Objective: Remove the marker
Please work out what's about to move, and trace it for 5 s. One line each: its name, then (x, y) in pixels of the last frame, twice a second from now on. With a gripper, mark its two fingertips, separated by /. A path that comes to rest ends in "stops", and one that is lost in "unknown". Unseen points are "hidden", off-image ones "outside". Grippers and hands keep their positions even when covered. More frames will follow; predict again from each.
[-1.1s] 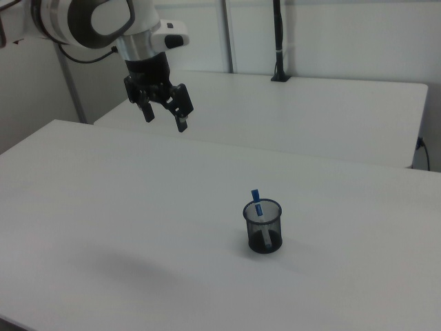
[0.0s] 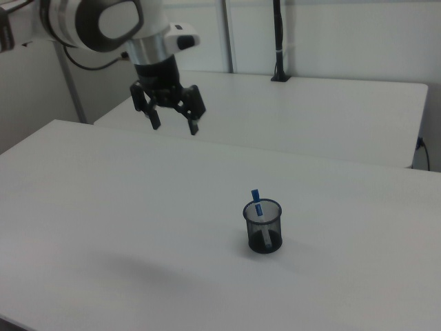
blue and white marker: (262, 219) (262, 219) (262, 219) (262, 219) (261, 216) (260, 208) (251, 203) (225, 203) (200, 203) (192, 208) (194, 217)
black mesh pen cup: (263, 226) (263, 226) (263, 226) (263, 226) (262, 226) (257, 227) stops
gripper: (194, 132)/(160, 127) (235, 158)/(195, 160) (275, 197)/(238, 199) (274, 192)/(241, 188) (265, 193)/(249, 190) (261, 191)/(254, 190) (258, 162)/(251, 161) (217, 135)/(210, 132) (203, 170)/(197, 166) (208, 191)/(203, 187) (210, 198)/(205, 196)

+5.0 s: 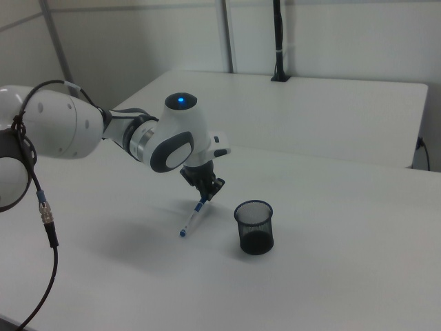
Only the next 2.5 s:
gripper: (210, 198)/(205, 196) (218, 196)/(199, 187) (209, 160)/(180, 153) (171, 133)/(141, 122) (151, 132)/(124, 119) (168, 126)/(138, 117)

